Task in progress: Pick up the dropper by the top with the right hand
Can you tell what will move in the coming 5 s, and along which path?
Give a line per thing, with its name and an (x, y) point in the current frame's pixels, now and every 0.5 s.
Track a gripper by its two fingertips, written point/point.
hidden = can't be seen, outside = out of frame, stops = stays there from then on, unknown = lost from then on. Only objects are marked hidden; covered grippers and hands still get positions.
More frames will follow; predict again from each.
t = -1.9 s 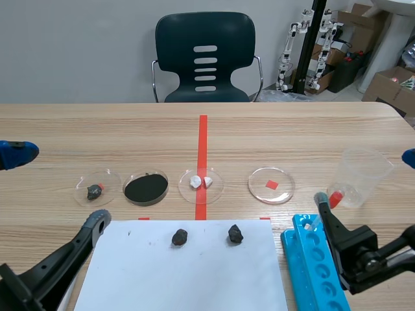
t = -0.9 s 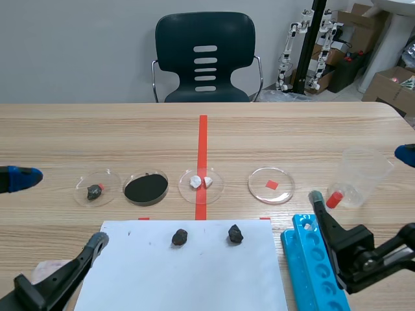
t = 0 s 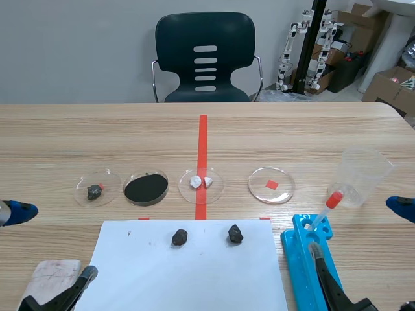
clear dropper with red-taped bulb: (322, 214) (322, 214) (322, 214) (322, 214) (322, 214) (323, 211) (320, 206) stops
robot's left gripper: (32, 221)/(84, 272) (32, 222)/(84, 273) (39, 190)/(95, 243) (38, 169)/(98, 225) (46, 176)/(103, 237) (58, 189)/(108, 254) (58, 191)/(108, 256) (58, 191)/(108, 256) (58, 191)/(108, 256) (53, 217)/(99, 278) (58, 194)/(107, 258)
robot's right gripper: (325, 246)/(401, 207) (325, 226)/(397, 191) (322, 213)/(391, 180) (319, 209)/(386, 176) (327, 205)/(378, 180) (335, 201)/(370, 184) (335, 195)/(367, 179) (326, 191)/(358, 174) (318, 185)/(349, 168) (313, 191)/(343, 174) (314, 198)/(342, 182)

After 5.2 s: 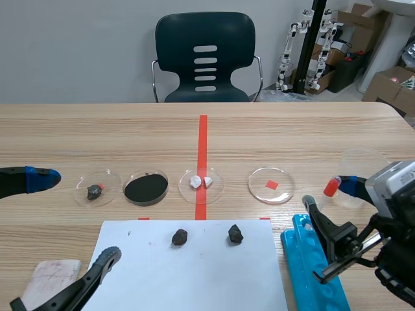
clear dropper with red-taped bulb: (320, 207) (317, 207) (316, 207) (315, 205) (314, 199) (309, 174) (310, 156) (316, 156) stops
robot's left gripper: (58, 190)/(108, 254) (58, 191)/(108, 256) (58, 191)/(108, 256) (58, 191)/(108, 256) (51, 224)/(95, 285) (45, 235)/(88, 296) (45, 235)/(88, 296) (46, 232)/(90, 293) (56, 205)/(104, 268) (57, 191)/(108, 255) (48, 176)/(103, 227)
robot's right gripper: (314, 198)/(342, 181) (322, 194)/(335, 187) (327, 191)/(329, 190) (328, 191)/(329, 190) (324, 184)/(326, 183) (319, 157)/(321, 156) (327, 133)/(329, 132) (329, 136)/(331, 135) stops

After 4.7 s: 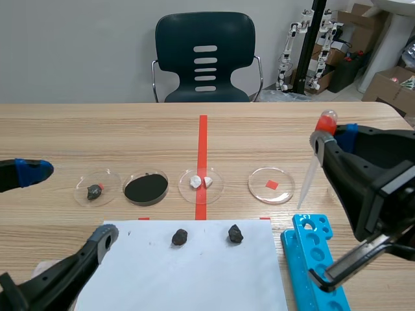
robot's left gripper: (50, 179)/(105, 233) (48, 176)/(103, 227) (47, 175)/(103, 224) (38, 152)/(97, 204) (52, 161)/(105, 218) (69, 171)/(115, 250) (79, 184)/(121, 274) (84, 196)/(124, 285) (84, 197)/(124, 286) (85, 203)/(124, 291) (85, 205)/(124, 292)

